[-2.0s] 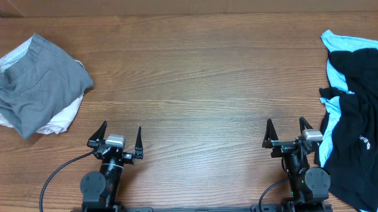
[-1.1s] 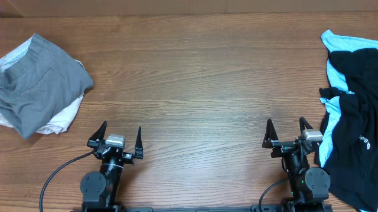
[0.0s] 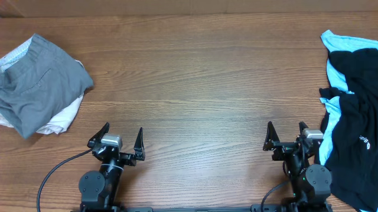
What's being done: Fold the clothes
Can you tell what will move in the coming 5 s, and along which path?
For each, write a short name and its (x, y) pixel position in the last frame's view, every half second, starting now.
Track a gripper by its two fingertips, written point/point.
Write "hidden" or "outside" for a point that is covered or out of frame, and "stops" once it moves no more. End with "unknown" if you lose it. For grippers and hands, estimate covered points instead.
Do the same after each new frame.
black t-shirt: (356, 124) (356, 124) (356, 124) (356, 124) (356, 124) (355, 110) (325, 95) (275, 97) (266, 96) stops
light blue t-shirt: (357, 117) (357, 117) (357, 117) (357, 117) (357, 117) (356, 117) (348, 115) (337, 115) (333, 115) stops
robot's left gripper: (109, 124)/(141, 128) (107, 120)/(139, 122) (111, 117)/(142, 117) (112, 117)/(142, 117) (112, 117)/(142, 117) (111, 115)/(141, 115) (111, 114)/(141, 115) (111, 114)/(141, 115) (117, 108)/(146, 109) (177, 101)/(199, 103) (180, 86)/(197, 87)
robot's right gripper: (271, 124)/(301, 124) (278, 113)/(310, 117) (279, 113)/(307, 124) (337, 140)/(348, 163) (337, 153)/(340, 159) (335, 142)/(335, 142) (260, 100)/(260, 100) (190, 81)/(191, 81) (262, 79)/(283, 85) (314, 96)/(336, 116) (312, 95)/(333, 115)

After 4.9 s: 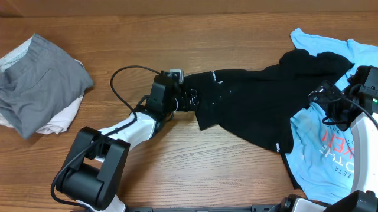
black t-shirt: (266, 96) (266, 96) (184, 74) (179, 73) (175, 75) (174, 84) (174, 87) (174, 87) (174, 87) (171, 92) (168, 97)
robot's left gripper: (177, 93)/(200, 93) (189, 89)/(189, 89) (107, 47)/(130, 42) (147, 115)/(172, 109) (156, 124)/(165, 120) (150, 152)/(151, 152) (135, 146)/(156, 140) (132, 131)/(149, 123) (136, 127)/(143, 124) (138, 138)/(138, 138) (121, 137)/(121, 137)
robot's right gripper: (312, 95)/(333, 115) (312, 95)/(333, 115) (312, 95)/(333, 115) (310, 96)/(330, 115) (309, 96)/(329, 115) (309, 96)/(329, 115) (308, 96)/(328, 115) (308, 96)/(328, 115) (307, 97)/(327, 116) (305, 97)/(324, 114) (263, 98)/(280, 105)

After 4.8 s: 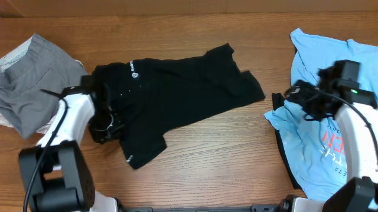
black t-shirt: (168, 97) (168, 97) (168, 97) (169, 97) (169, 97) (178, 93) (187, 90) (193, 74) (187, 26) (191, 37) (198, 74)
robot's left gripper: (122, 138)/(122, 138) (121, 137)/(121, 137) (121, 136)/(121, 136) (121, 136)/(121, 136) (125, 135)/(125, 135) (115, 86)/(115, 86) (64, 58)/(65, 58) (92, 20)/(92, 20) outside (117, 67)/(117, 67) (137, 133)/(137, 133)
robot's right gripper: (283, 95)/(302, 107) (253, 97)/(267, 105) (251, 93)/(262, 102) (252, 97)/(262, 105) (257, 106)/(257, 106) (285, 56)/(285, 56) (325, 43)/(325, 43) (296, 15)/(296, 15) outside (294, 68)/(294, 68) (283, 111)/(283, 111)

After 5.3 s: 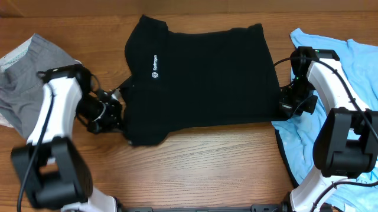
black t-shirt: (198, 79) (198, 82) (198, 83) (198, 83) (198, 83) (198, 83) (193, 83) (189, 81) stops
robot's left gripper: (127, 131)/(127, 131) (132, 136)/(132, 136) (114, 111)/(134, 102) (109, 99)/(122, 92) (126, 93)/(133, 90) (126, 96)/(126, 96) (107, 80)/(108, 80) (99, 77)/(99, 77) (87, 63)/(93, 62) (101, 111)/(126, 100) (127, 124)/(146, 120)
robot's right gripper: (291, 118)/(291, 118) (292, 118)/(292, 118) (292, 116)/(292, 116) (292, 115)/(292, 115) (292, 115)/(292, 115) (292, 115)/(292, 115) (292, 115)/(292, 115) (291, 115)/(292, 115) (278, 110)/(278, 110) stops

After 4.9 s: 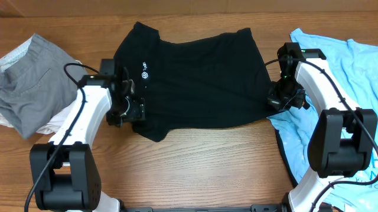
robot's left gripper: (126, 121)/(145, 117) (139, 130)/(148, 129) (134, 133)/(146, 132) (138, 142)/(139, 142) (138, 156)/(138, 156) (141, 127)/(141, 127) (137, 108)/(137, 108) (137, 104)/(137, 104) (133, 103)/(133, 102) (127, 97)/(134, 89) (151, 105)/(162, 98)
robot's right gripper: (279, 110)/(279, 110) (279, 110)/(279, 110) (279, 110)/(279, 110) (279, 111)/(279, 111) (287, 117)/(287, 117) (277, 95)/(277, 95) (275, 82)/(275, 82) (275, 78)/(275, 78) (268, 76)/(268, 77) (263, 72)/(273, 75) (261, 78)/(275, 82)

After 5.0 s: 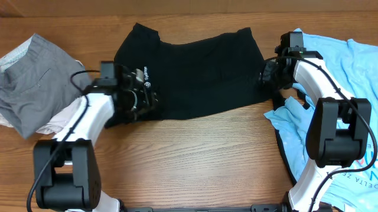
light blue t-shirt: (333, 115) (333, 115) (333, 115) (333, 115) (333, 115) (333, 115) (333, 115) (333, 115) (333, 115) (343, 118) (346, 120)
robot's left gripper: (151, 105)/(162, 98) (149, 111)/(165, 109) (153, 109)/(161, 108) (158, 92)/(158, 92) (134, 101)/(157, 96) (124, 118)/(143, 112) (111, 136)/(115, 135) (110, 127)/(124, 122) (112, 122)/(130, 115) (112, 121)/(131, 114) (113, 125)/(133, 117)
robot's right gripper: (261, 78)/(275, 82) (264, 91)/(269, 92) (263, 91)/(269, 92) (264, 91)/(269, 92) (264, 91)/(269, 93) (264, 91)/(269, 93) (269, 112)/(273, 113) (269, 100)/(277, 103) (280, 113)/(281, 113) (319, 114)/(321, 116) (298, 98)/(302, 102)

